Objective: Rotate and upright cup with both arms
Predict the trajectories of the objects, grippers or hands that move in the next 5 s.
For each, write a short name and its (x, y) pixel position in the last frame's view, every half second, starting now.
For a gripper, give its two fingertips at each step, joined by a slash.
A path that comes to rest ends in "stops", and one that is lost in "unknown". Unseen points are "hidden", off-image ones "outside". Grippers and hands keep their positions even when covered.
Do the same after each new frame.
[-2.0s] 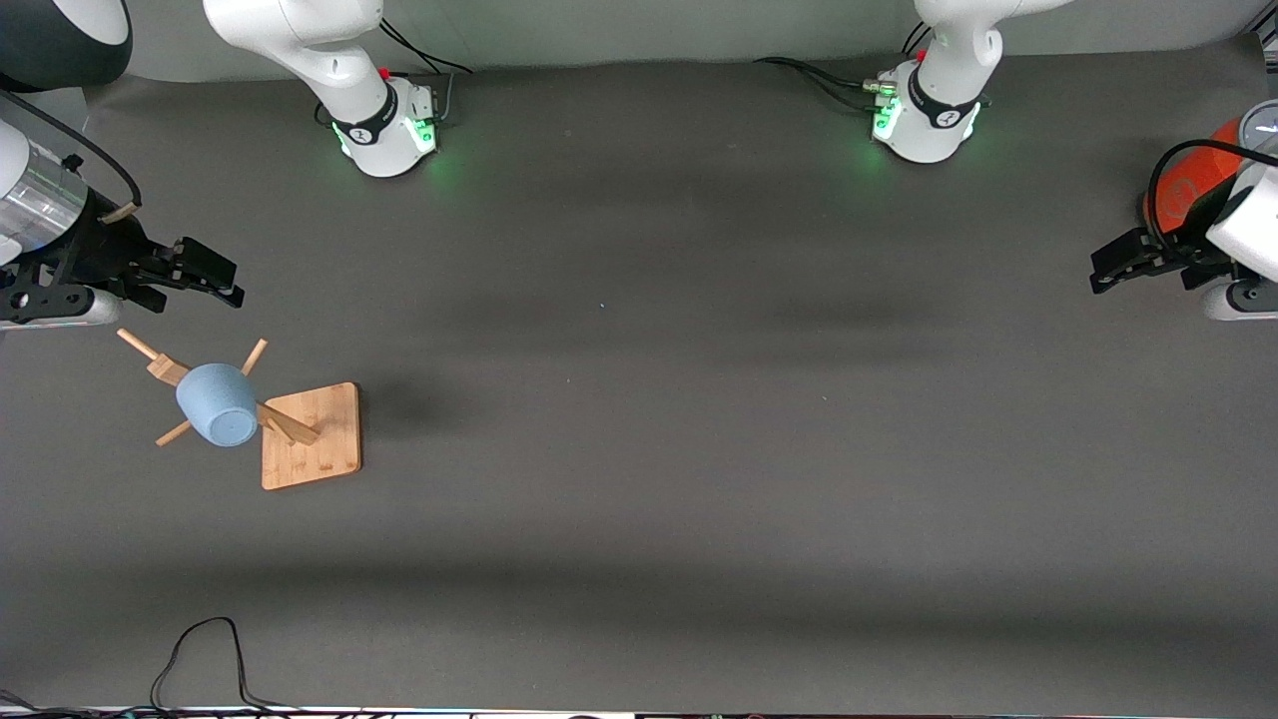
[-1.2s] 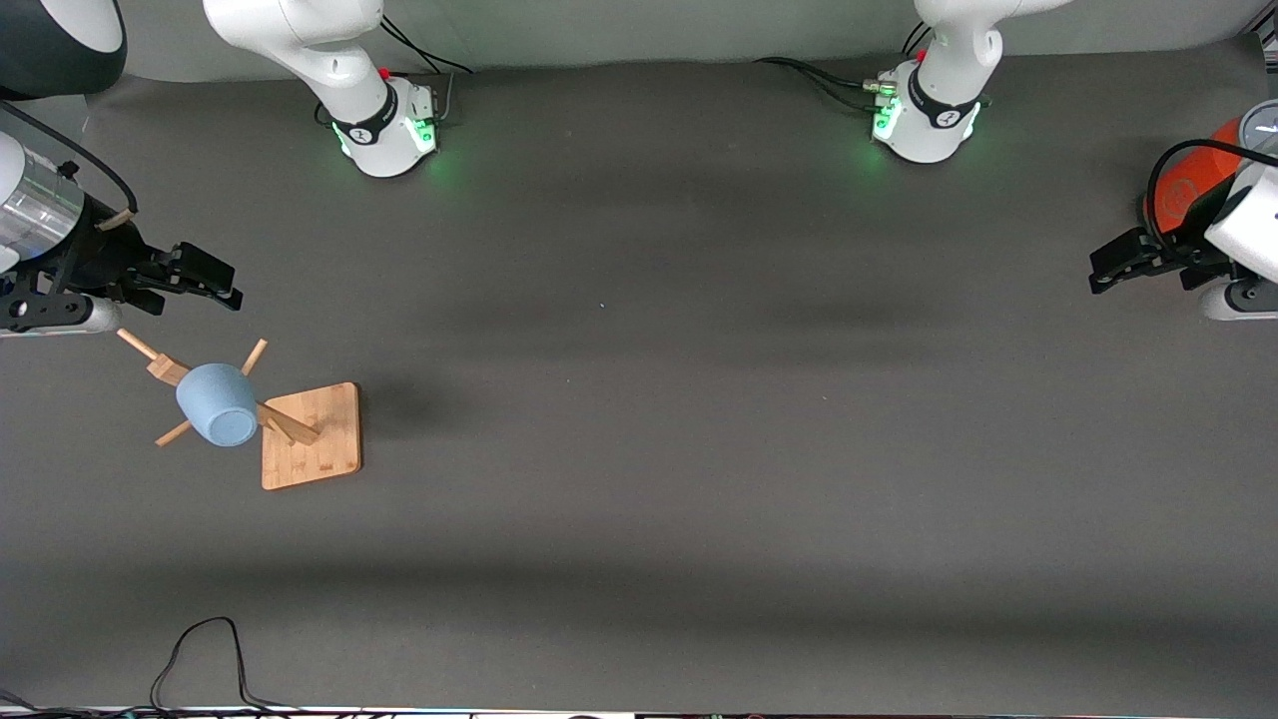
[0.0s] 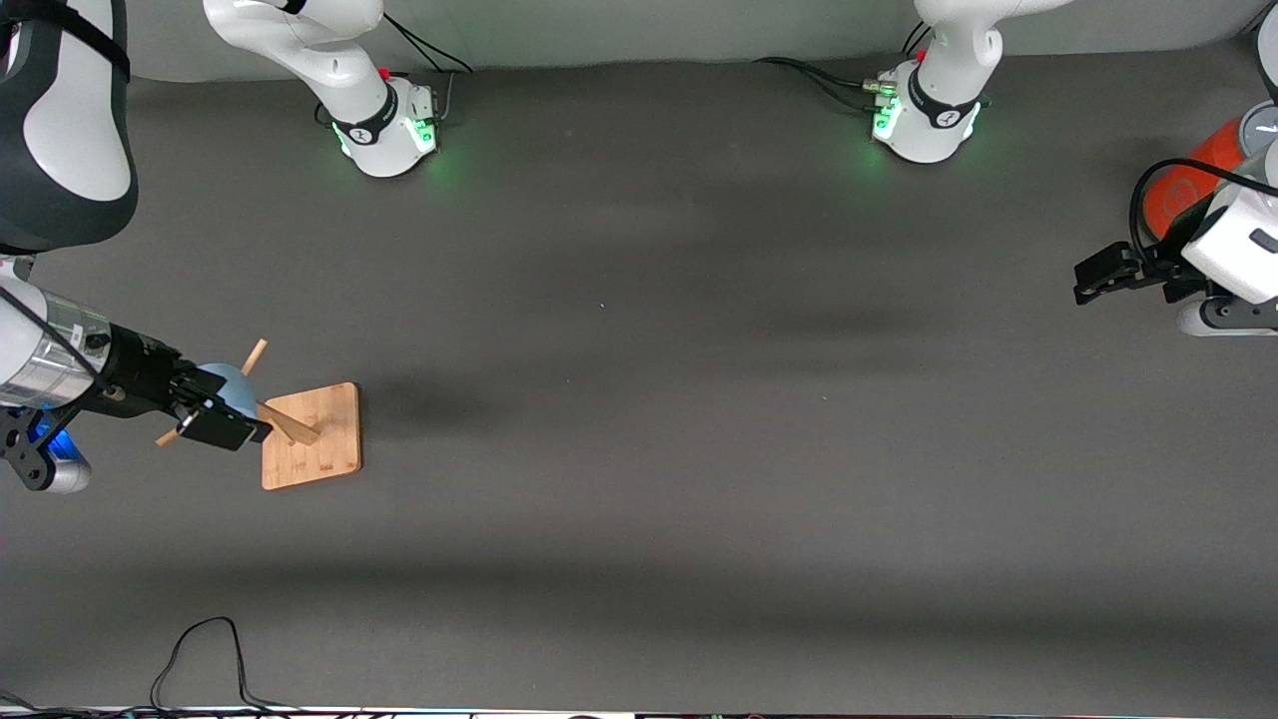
light blue cup: (218, 403) (218, 403) (218, 403) (218, 403) (218, 403) (218, 403) (218, 409) (219, 415) (219, 420) (222, 431) (289, 439)
robot's left gripper: (1082, 297)/(1164, 295) (1082, 304)/(1165, 302) (1076, 307)/(1158, 306) (1061, 306)/(1143, 307) stops
robot's right gripper: (221, 388)/(264, 432) (222, 379)/(242, 441) (220, 364)/(226, 436) (195, 370)/(179, 446) (210, 375)/(196, 448) (227, 378)/(214, 449) (237, 385)/(225, 448) (243, 391)/(232, 446) (247, 395)/(235, 451) (244, 404)/(226, 463) (313, 415)/(294, 478)

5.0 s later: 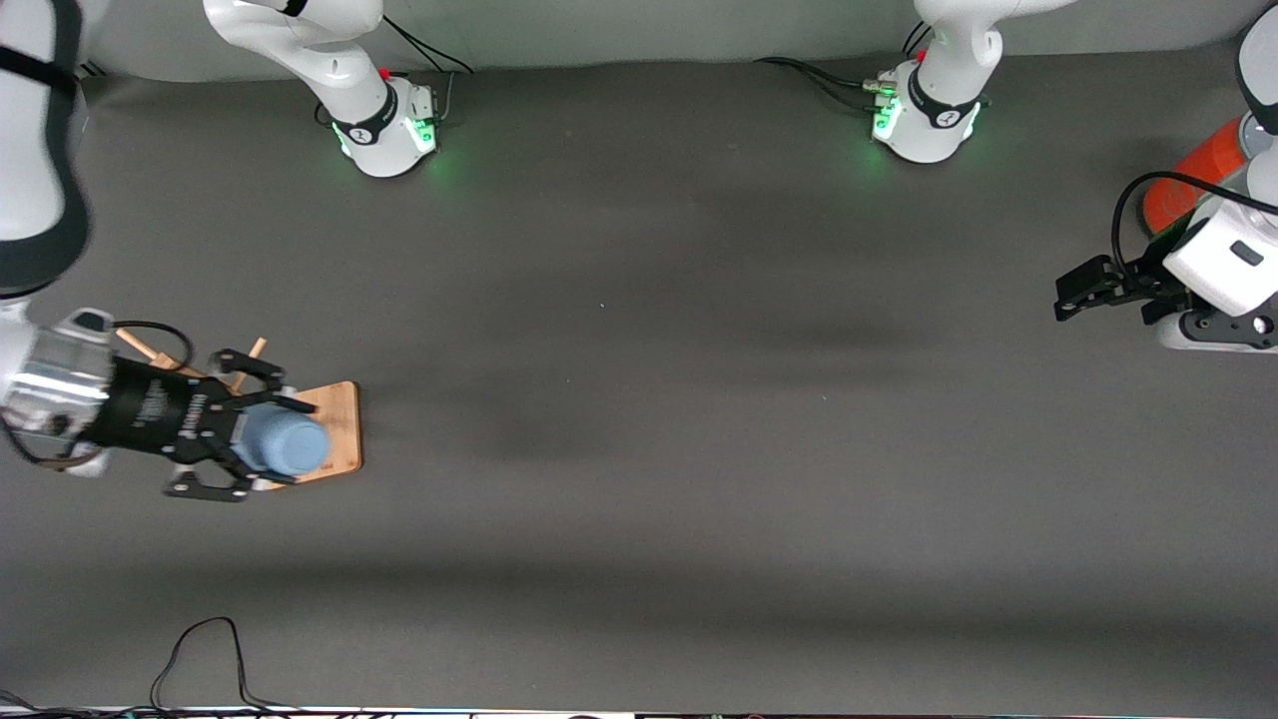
light blue cup: (284, 439) (476, 438) (623, 426) (680, 407) (707, 390) (696, 395) (691, 397) (691, 397) (691, 397) hidden hidden
robot's left gripper: (1062, 314)/(1143, 317) (1061, 314)/(1142, 317) (1059, 313)/(1140, 316) (1029, 315)/(1104, 307) (1007, 319)/(1075, 300) (1007, 325)/(1065, 288) (939, 345)/(993, 303) (849, 367)/(897, 318) (753, 392)/(796, 343) (671, 397)/(712, 355) (678, 409)/(715, 367)
robot's right gripper: (310, 414)/(291, 478) (488, 417)/(479, 478) (639, 409)/(657, 451) (698, 381)/(733, 404) (697, 371)/(735, 381) (687, 369)/(735, 380) (683, 352)/(736, 363) (638, 321)/(697, 327) (514, 314)/(579, 316) (371, 328)/(441, 332) (267, 324)/(339, 331)

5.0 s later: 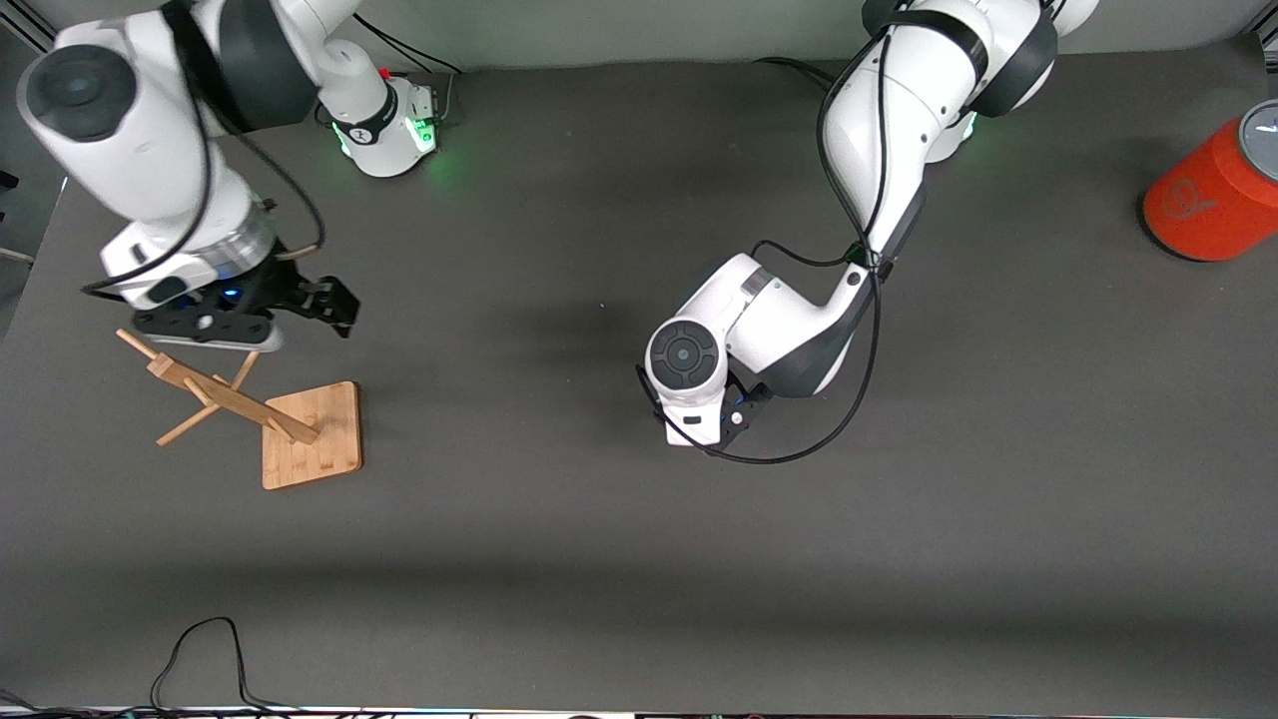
light blue cup: hidden hidden (697, 393) hidden hidden (637, 342) (644, 337) (657, 330) (669, 324) stops
robot's left gripper: (678, 408)/(715, 367) (675, 418)/(709, 375) (687, 399)/(711, 369) (705, 379)/(707, 377) (705, 372)/(706, 370) (644, 351)/(646, 350) (674, 321)/(676, 320) (675, 323)/(688, 314) (693, 319)/(744, 290) (903, 372)/(978, 355) (1120, 332)/(1207, 333)
robot's right gripper: (269, 324)/(341, 331) (161, 298)/(239, 308) (94, 285)/(174, 286) (91, 288)/(175, 284) (97, 295)/(180, 290) (126, 301)/(206, 293) (129, 301)/(206, 289) (124, 304)/(200, 294) (107, 319)/(186, 310) (92, 331)/(173, 323) (79, 324)/(160, 317)

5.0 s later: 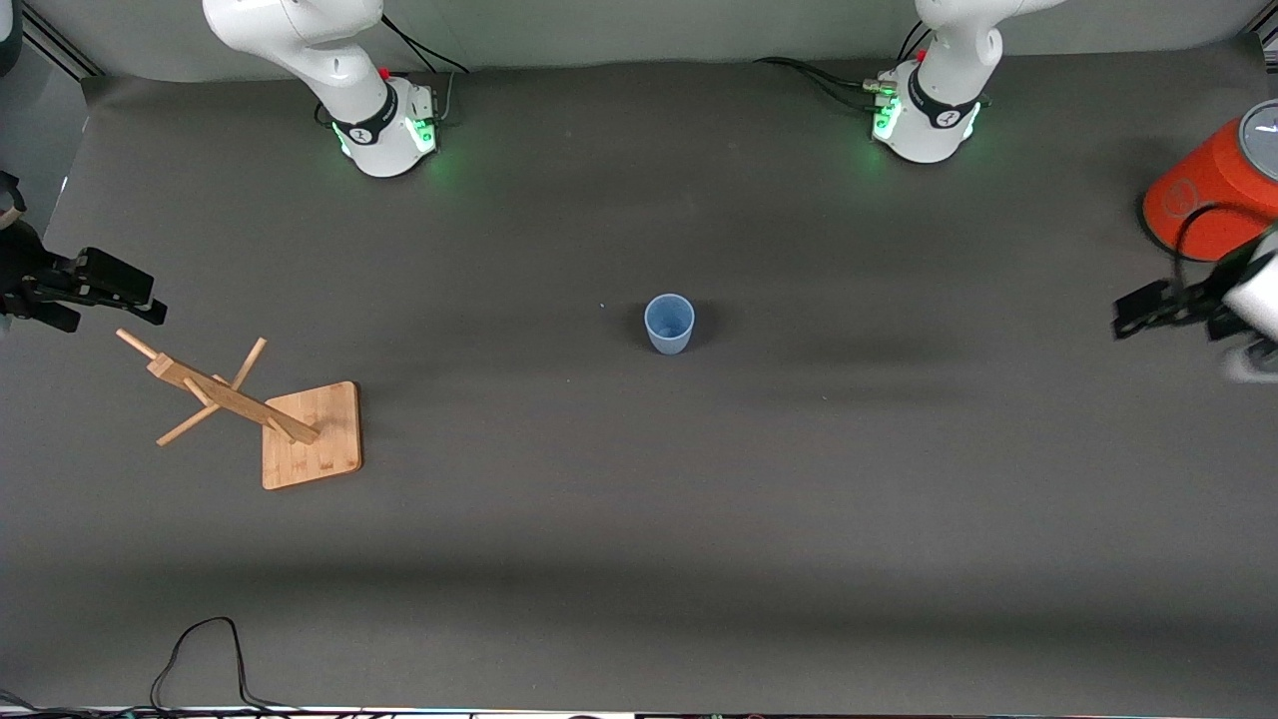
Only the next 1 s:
robot's left gripper: (1116, 334)/(1204, 335) (1102, 293)/(1189, 296) (1106, 297)/(1193, 299)

